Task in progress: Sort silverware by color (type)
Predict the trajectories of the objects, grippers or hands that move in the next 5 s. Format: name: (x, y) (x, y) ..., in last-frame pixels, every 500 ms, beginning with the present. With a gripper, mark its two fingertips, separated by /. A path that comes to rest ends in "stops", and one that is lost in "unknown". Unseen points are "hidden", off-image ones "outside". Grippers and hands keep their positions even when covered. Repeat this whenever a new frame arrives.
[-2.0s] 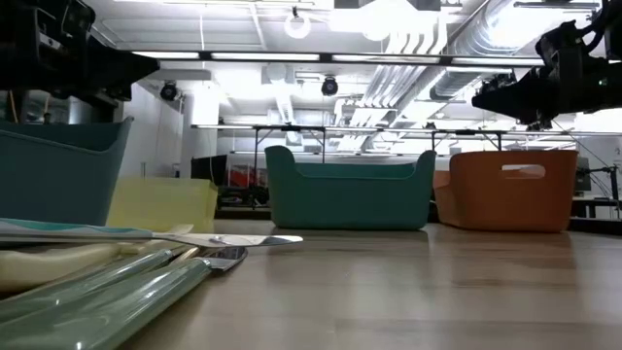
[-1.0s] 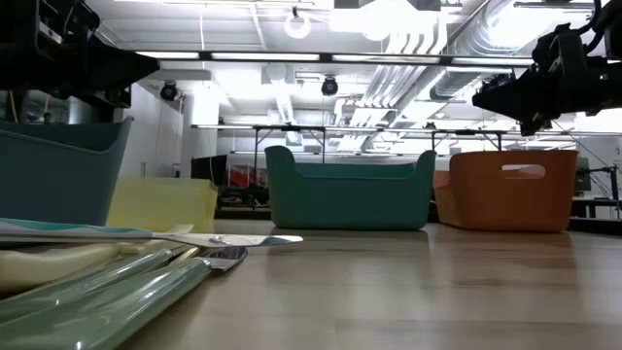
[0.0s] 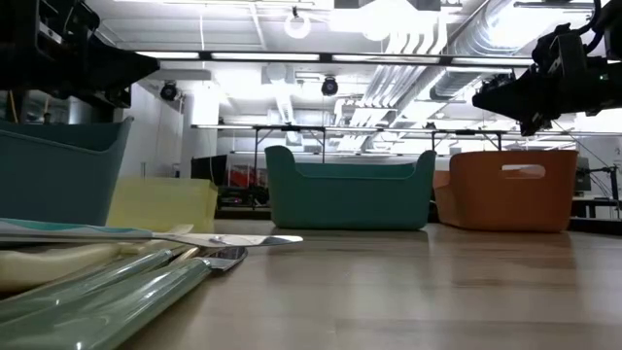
robot's right gripper: (474, 103)/(474, 103) (503, 7)/(503, 7) outside (495, 32)/(484, 46) outside outside outside outside outside outside (583, 221)/(578, 220)

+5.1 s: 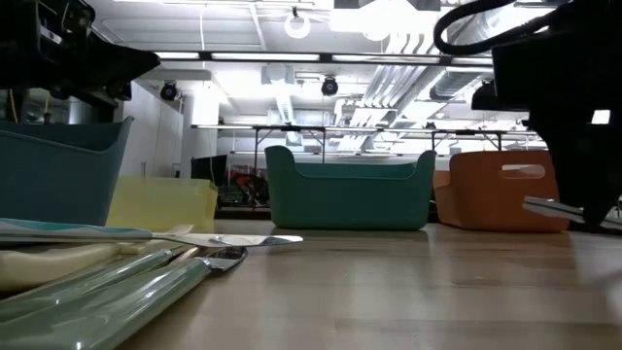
grey-handled table knife: (593, 218) (552, 171) (468, 108) (384, 45) (342, 32) (334, 44) (352, 47) (417, 82) (470, 118) hidden hidden
robot's left gripper: (159, 61)/(159, 61) (159, 61)/(159, 61) (159, 60)/(159, 60) (154, 26)/(154, 26) (197, 17)/(197, 16) (284, 6)/(283, 5) (290, 1)/(290, 1) (289, 15)/(289, 15) stops
robot's right gripper: (577, 218)/(573, 217) (525, 160)/(522, 159) (431, 18)/(431, 19) (369, 6)/(370, 7) (339, 23)/(339, 23) (333, 20)/(333, 21) (334, 20)/(334, 21) (420, 63)/(420, 63) (460, 124)/(460, 124) (468, 172)/(469, 171) (470, 183)/(476, 182)

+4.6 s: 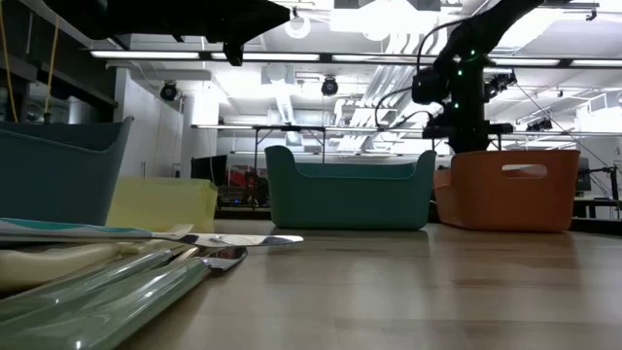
robot's right gripper: (469, 178)/(470, 177) (470, 183)/(477, 182) (453, 129)/(459, 130) (512, 58)/(516, 66) outside outside outside outside stops

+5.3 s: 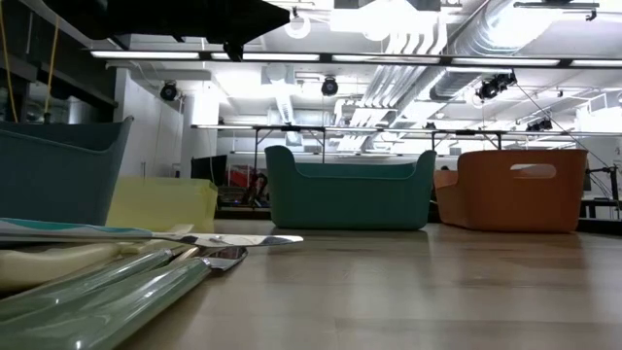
robot's right gripper: outside outside outside outside (571, 233)/(571, 233) (531, 202)/(531, 202) outside outside outside outside outside

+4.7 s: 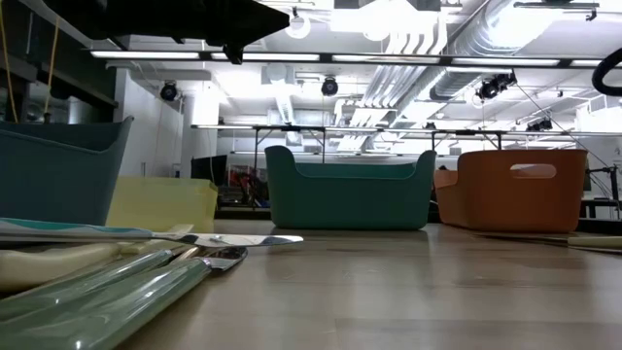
grey-handled table knife: hidden hidden hidden (506, 129) (405, 80) (375, 61) (390, 85) (445, 114) (459, 152) hidden hidden
robot's left gripper: (289, 20)/(289, 20) (289, 22)/(289, 21) (289, 21)/(289, 21) (289, 10)/(289, 9) (290, 11)/(290, 11) (290, 26)/(290, 26) (290, 30)/(290, 30) (288, 41)/(288, 40) (287, 49)/(287, 49) (286, 53)/(286, 53) (285, 56)/(285, 56)
robot's right gripper: outside outside outside (514, 137)/(514, 138) (383, 50)/(383, 51) (367, 59)/(367, 60) (390, 101)/(390, 101) (459, 154)/(460, 154) (481, 186)/(484, 186) (479, 188)/(484, 188) (430, 132)/(434, 133)

